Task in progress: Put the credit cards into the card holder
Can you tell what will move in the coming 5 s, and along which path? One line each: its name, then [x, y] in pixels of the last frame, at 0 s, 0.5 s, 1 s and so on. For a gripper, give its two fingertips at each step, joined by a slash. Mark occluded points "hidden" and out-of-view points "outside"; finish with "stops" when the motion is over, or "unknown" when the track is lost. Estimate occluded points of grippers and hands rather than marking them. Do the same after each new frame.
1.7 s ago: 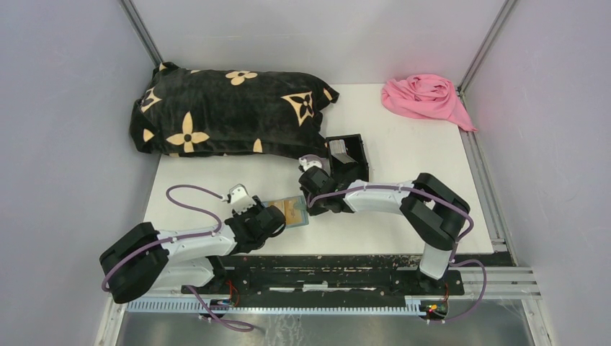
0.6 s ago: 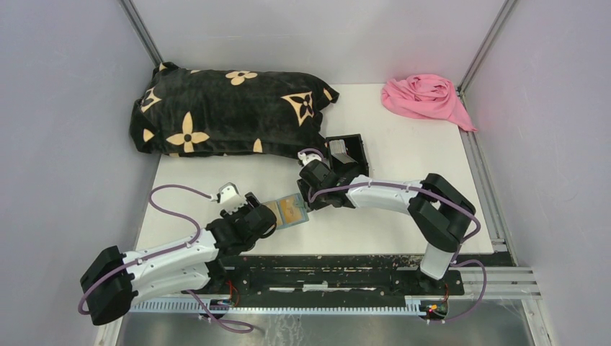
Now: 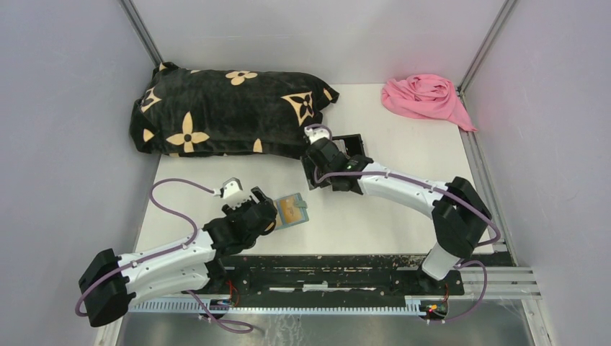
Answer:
robot's left gripper: [251, 210]/[269, 199] [257, 203]/[278, 194] [263, 200]/[284, 192] [267, 197]/[288, 189] [284, 191]/[305, 186] [299, 189]/[320, 185] [305, 189]/[325, 184] [306, 187]/[326, 183] [306, 187]/[327, 183] [304, 185]/[325, 181] [302, 181]/[322, 177]
robot's right gripper: [311, 179]/[325, 173] [333, 147]/[351, 145] [338, 148]/[355, 147] [336, 146]/[351, 148] [336, 146]/[348, 148] [336, 147]/[346, 148] [336, 148]/[343, 149] [334, 149]/[340, 150] [338, 149]/[340, 149] [347, 150]/[347, 150] [357, 152]/[357, 152]

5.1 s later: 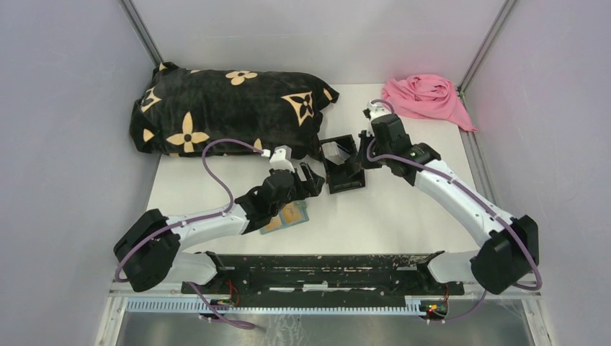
black credit card: [352, 166] [341, 203] [335, 215] [332, 219] [330, 222] [327, 214] [309, 204] [307, 200] [307, 199] [306, 198] [302, 200]
robot's left gripper: [303, 182]/[323, 179] [312, 190]/[328, 195] [323, 203]/[334, 213] [328, 213]/[332, 221] [328, 220]/[328, 220] [324, 214]/[324, 214] [306, 204]/[306, 204] [305, 200]/[305, 200] [304, 198]/[304, 198] [304, 198]/[304, 198] [293, 200]/[298, 195]
robot's right gripper: [356, 159]/[356, 159] [347, 195]/[347, 195] [339, 206]/[339, 206] [335, 210]/[335, 210] [335, 209]/[335, 209] [333, 199]/[339, 197] [332, 197]/[340, 195] [318, 195]/[325, 194] [313, 194]/[318, 193] [310, 192]/[310, 192] [308, 194]/[308, 194]

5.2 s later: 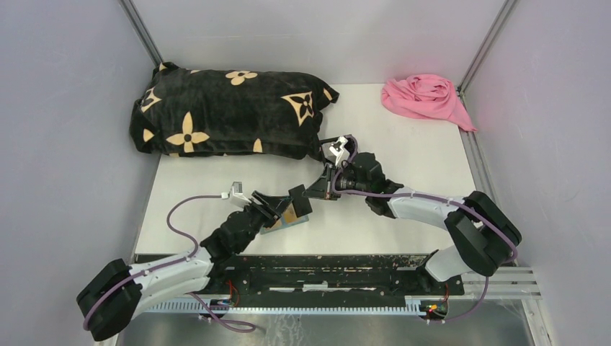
black credit card: [300, 201] [294, 205] [292, 207] [289, 208] [286, 211] [285, 210] [285, 208] [284, 206] [283, 201] stops
robot's left gripper: [285, 202]/[291, 196] [282, 201]/[284, 198] [281, 199]/[282, 197] [279, 199]/[280, 198] [274, 199]/[281, 193] [268, 205]/[275, 199] [271, 199]/[276, 193] [271, 196]/[274, 192] [270, 198]/[274, 194] [271, 198]/[275, 193] [275, 193]/[276, 193]
robot's right gripper: [303, 194]/[303, 194] [296, 200]/[296, 200] [293, 201]/[293, 201] [291, 202]/[291, 202] [288, 207]/[288, 207] [290, 205]/[290, 205] [290, 207]/[290, 207] [286, 198]/[286, 198] [286, 195]/[286, 195] stops

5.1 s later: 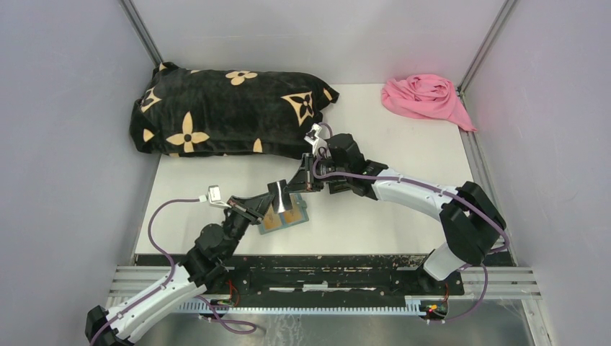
robot's left gripper: [274, 193]/[274, 192] [274, 192]/[274, 192] [273, 190]/[273, 190] [271, 188]/[271, 188] [270, 187]/[270, 187] [269, 187]/[269, 187] stops

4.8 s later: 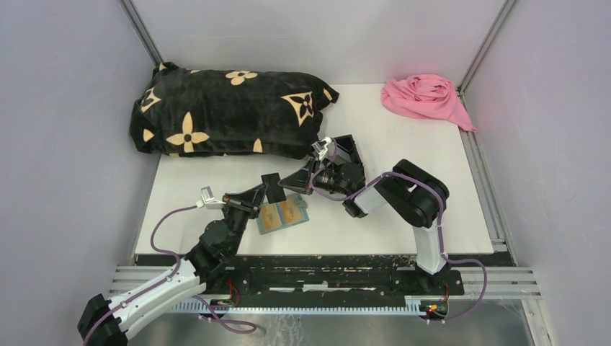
black credit card: [273, 188] [276, 198] [287, 207] [298, 207] [308, 204] stops
robot's left gripper: [268, 183]/[268, 183] [264, 193]/[265, 186] [263, 209]/[268, 203] [263, 215]/[269, 210] stops
robot's right gripper: [278, 185]/[278, 185] [279, 193]/[279, 193] [290, 199]/[290, 199] [302, 205]/[302, 205] [310, 198]/[310, 198] stops

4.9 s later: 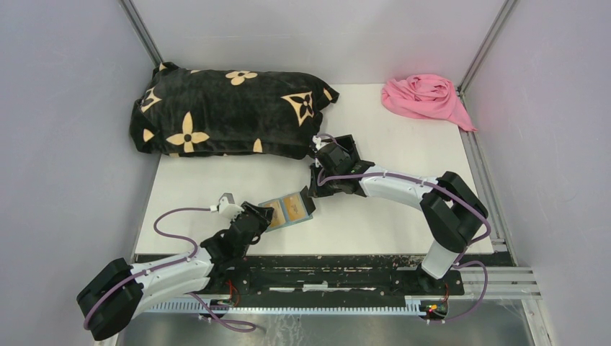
black credit card: [307, 201] [307, 202] [307, 202] [306, 204] [301, 197] [292, 201] [286, 208] [286, 209] [287, 208] [289, 203] [287, 203]
robot's left gripper: [266, 214]/[271, 209] [266, 214]/[271, 209] [266, 214]/[271, 209] [266, 214]/[271, 209] [266, 214]/[271, 210] [266, 214]/[270, 210] [263, 217]/[265, 215] stops
robot's right gripper: [309, 194]/[309, 194] [309, 194]/[309, 194] [309, 196]/[309, 196] [308, 197]/[308, 197] [305, 192]/[305, 192] [292, 196]/[292, 196] [288, 202]/[288, 202] [288, 203]/[288, 203] [289, 200]/[289, 200] stops

